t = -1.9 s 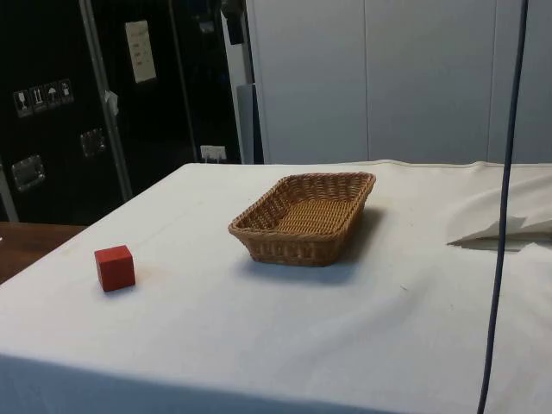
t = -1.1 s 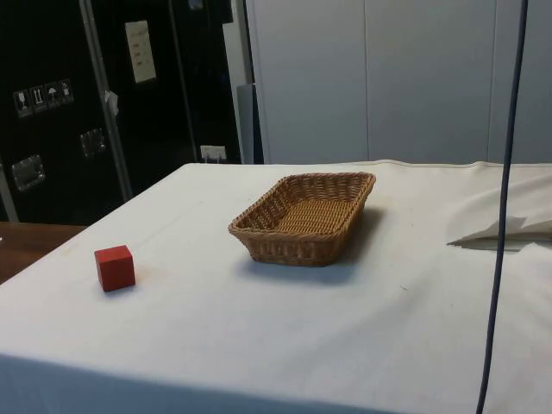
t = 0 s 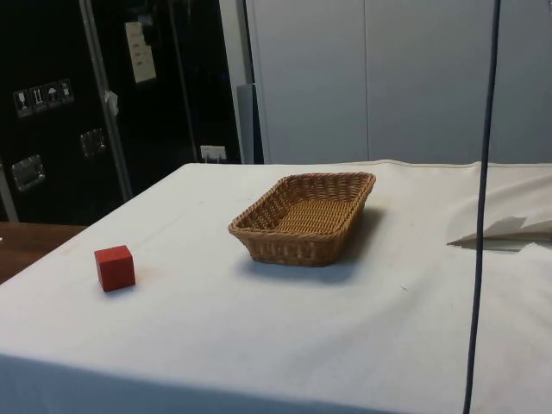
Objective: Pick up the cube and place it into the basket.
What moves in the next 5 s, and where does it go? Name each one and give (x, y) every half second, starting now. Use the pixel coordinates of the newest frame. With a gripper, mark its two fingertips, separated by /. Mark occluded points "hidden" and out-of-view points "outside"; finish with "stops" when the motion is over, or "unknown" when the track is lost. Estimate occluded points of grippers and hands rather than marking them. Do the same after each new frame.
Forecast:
black two-finger gripper: (152, 43)/(196, 37) (135, 60)/(173, 53) (118, 76)/(163, 67) (100, 107)/(151, 96) (83, 138)/(138, 124) (68, 171)/(127, 153) (59, 197)/(122, 176) (55, 221)/(120, 198) (61, 238)/(124, 216) (68, 253)/(129, 230) (83, 261)/(140, 240)

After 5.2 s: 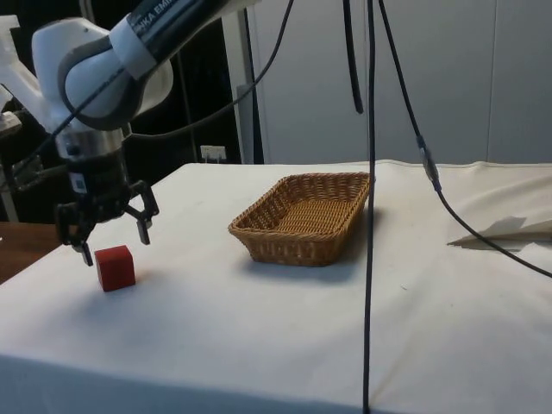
red cube: (115, 268) (115, 268) (115, 268) (115, 268) (116, 267) (115, 261) (108, 238) (100, 205) (94, 171) (89, 134) (84, 97)
black two-finger gripper: (90, 264)/(146, 243) (93, 272)/(150, 251) (89, 278)/(146, 257) (89, 284)/(147, 263) (97, 286)/(141, 270) (99, 281)/(135, 268) (91, 257)/(128, 246) (81, 224)/(121, 213) (72, 189)/(114, 180) (66, 152)/(109, 143) (60, 116)/(104, 107)

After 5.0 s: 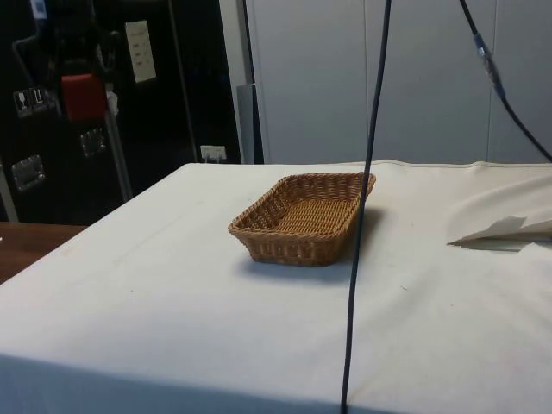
red cube: (84, 97) (86, 59) (104, 65) (123, 66) (140, 65) (157, 63) (170, 69) (179, 86) (189, 105) (210, 118) (231, 130)
black two-finger gripper: (60, 116)/(104, 107) (61, 78)/(107, 71) (80, 85)/(122, 75) (100, 87)/(141, 77) (118, 85)/(156, 75) (136, 83)/(171, 74) (150, 89)/(183, 78) (161, 106)/(191, 94) (174, 126)/(201, 113) (196, 138)/(222, 125) (218, 150)/(243, 136)

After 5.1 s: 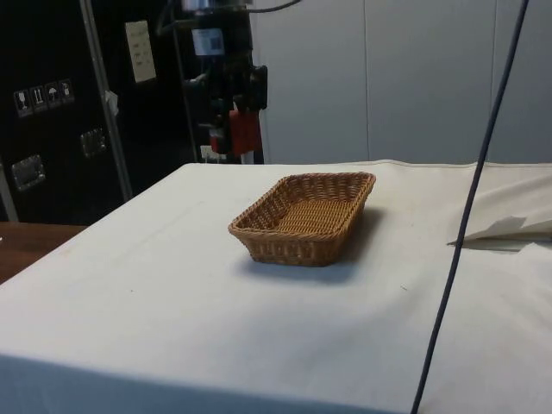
red cube: (235, 133) (257, 150) (269, 150) (285, 154) (297, 160) (305, 164) (307, 168) (308, 173) (307, 186) (306, 198) (307, 209)
black two-finger gripper: (223, 153)/(247, 139) (247, 171)/(268, 155) (260, 170)/(280, 155) (278, 174)/(296, 159) (291, 178)/(307, 164) (299, 182)/(315, 167) (301, 186)/(317, 171) (302, 191)/(317, 177) (301, 204)/(317, 189) (300, 216)/(316, 200) (297, 221)/(318, 203)

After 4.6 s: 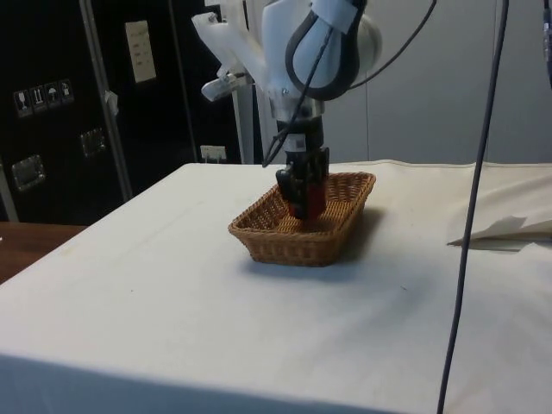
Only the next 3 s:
black two-finger gripper: (300, 218)/(316, 203) (297, 222)/(318, 203) (292, 220)/(320, 200) (287, 198)/(315, 179) (279, 193)/(305, 176) (270, 169)/(298, 153) (266, 156)/(293, 140)

